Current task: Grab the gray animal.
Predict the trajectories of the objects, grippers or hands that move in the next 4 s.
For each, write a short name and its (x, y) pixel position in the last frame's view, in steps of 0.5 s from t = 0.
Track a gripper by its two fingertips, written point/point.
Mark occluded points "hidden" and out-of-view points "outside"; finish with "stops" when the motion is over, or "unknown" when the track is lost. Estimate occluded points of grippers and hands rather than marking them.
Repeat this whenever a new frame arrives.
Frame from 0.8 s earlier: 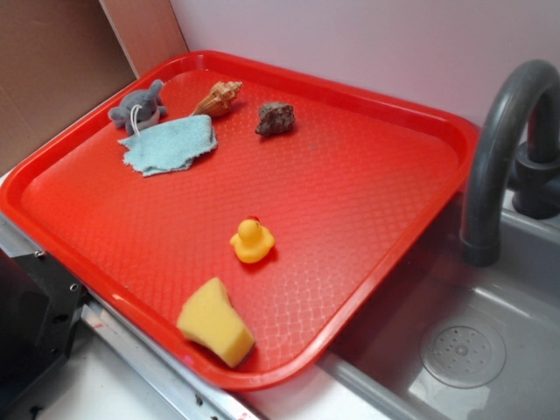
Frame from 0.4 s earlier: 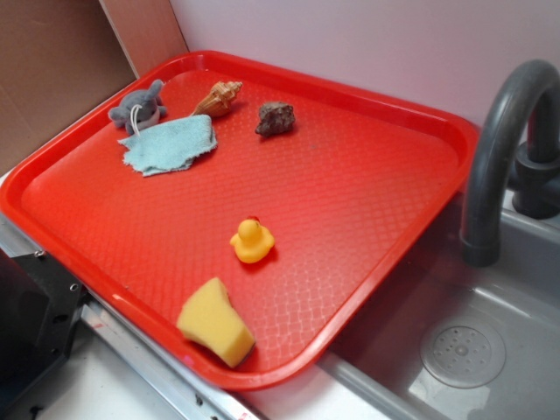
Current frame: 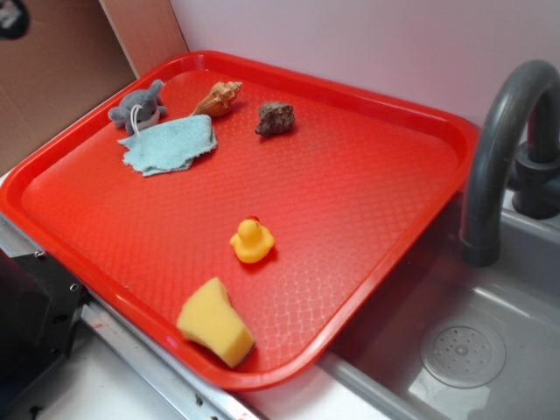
gray plush animal: (138, 109) (138, 109) (138, 109) (138, 110) (139, 110) (131, 113) (114, 96) (86, 51) (74, 29)
robot's right gripper: outside/(11, 20) (2, 57)/(74, 31) (53, 78)/(111, 48) (84, 100)/(136, 74) (109, 122)/(158, 96) (114, 122)/(149, 104) (102, 106)/(141, 94) (93, 52)/(134, 39) (65, 24)/(101, 9)

